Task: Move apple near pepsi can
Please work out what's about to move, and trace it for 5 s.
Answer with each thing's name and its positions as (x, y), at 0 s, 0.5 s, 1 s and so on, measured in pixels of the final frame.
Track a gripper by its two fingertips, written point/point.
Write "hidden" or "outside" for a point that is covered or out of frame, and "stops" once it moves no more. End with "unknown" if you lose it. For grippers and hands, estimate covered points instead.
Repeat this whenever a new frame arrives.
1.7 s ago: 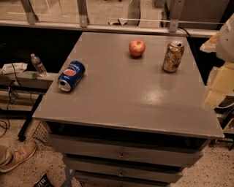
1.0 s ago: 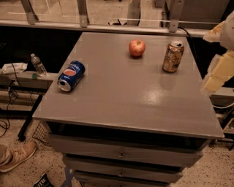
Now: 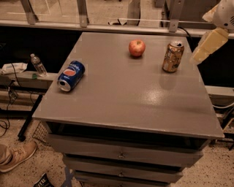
robot gripper: (192, 62)/(203, 18) (175, 56)/(186, 15) (160, 50)/(172, 14) (146, 47)/(161, 16) (136, 50)/(154, 23) (133, 53)/(152, 27) (132, 53)/(151, 29) (132, 53)/(151, 30) (131, 54)/(150, 32) (129, 55)/(149, 34) (128, 54)/(148, 38)

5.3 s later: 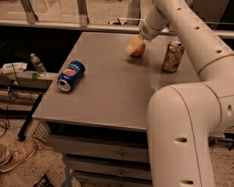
red apple: (137, 48) (136, 48) (132, 43) (127, 40) (124, 42) (114, 52) (100, 66) (97, 71) (94, 76) (93, 77) (91, 77)
robot gripper: (128, 53)/(148, 41) (128, 52)/(143, 43) (126, 48)/(137, 38) (121, 46)/(132, 34) (120, 49)/(129, 37) (109, 61)/(119, 46) (97, 76)/(105, 59) (94, 81)/(102, 64) (91, 86)/(99, 69) (89, 87)/(98, 70) (86, 87)/(96, 70)

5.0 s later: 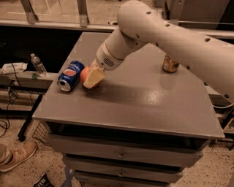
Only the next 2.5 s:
robot gripper: (86, 87)/(96, 70) (85, 87)/(95, 70) (84, 87)/(94, 70) (84, 88)/(95, 68) (83, 94)/(97, 61) (102, 89)/(115, 53)

